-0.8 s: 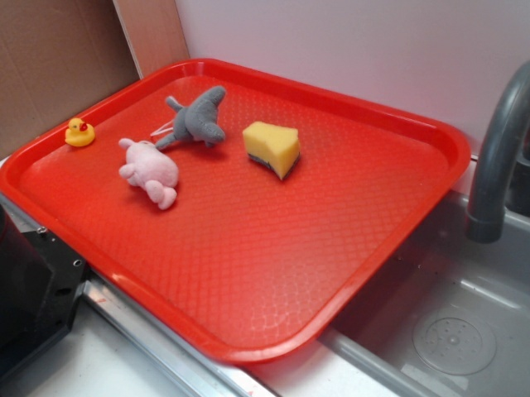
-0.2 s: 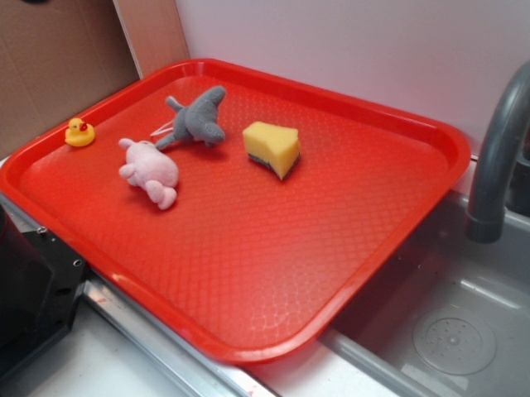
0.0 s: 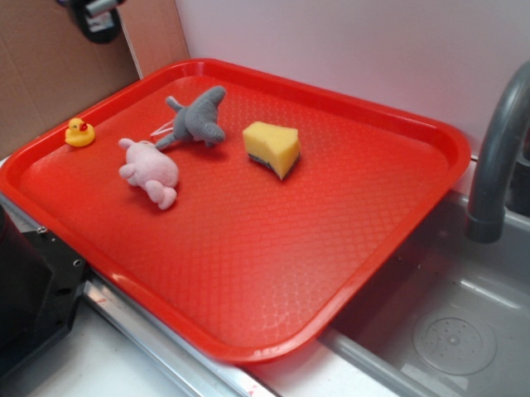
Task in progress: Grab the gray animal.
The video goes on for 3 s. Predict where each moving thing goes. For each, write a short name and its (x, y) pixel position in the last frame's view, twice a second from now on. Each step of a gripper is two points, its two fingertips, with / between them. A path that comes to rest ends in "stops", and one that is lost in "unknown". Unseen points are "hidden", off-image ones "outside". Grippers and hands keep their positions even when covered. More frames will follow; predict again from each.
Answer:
gray plush shark: (196, 120) (195, 120) (191, 122) (186, 124) (181, 126) (184, 123) (187, 121)
robot's right gripper: (73, 7)/(102, 33) (189, 50)/(200, 85) (218, 77)/(223, 109) (188, 81)/(192, 120) (173, 71)/(172, 115) (197, 106)/(193, 144) (206, 109)/(206, 138)

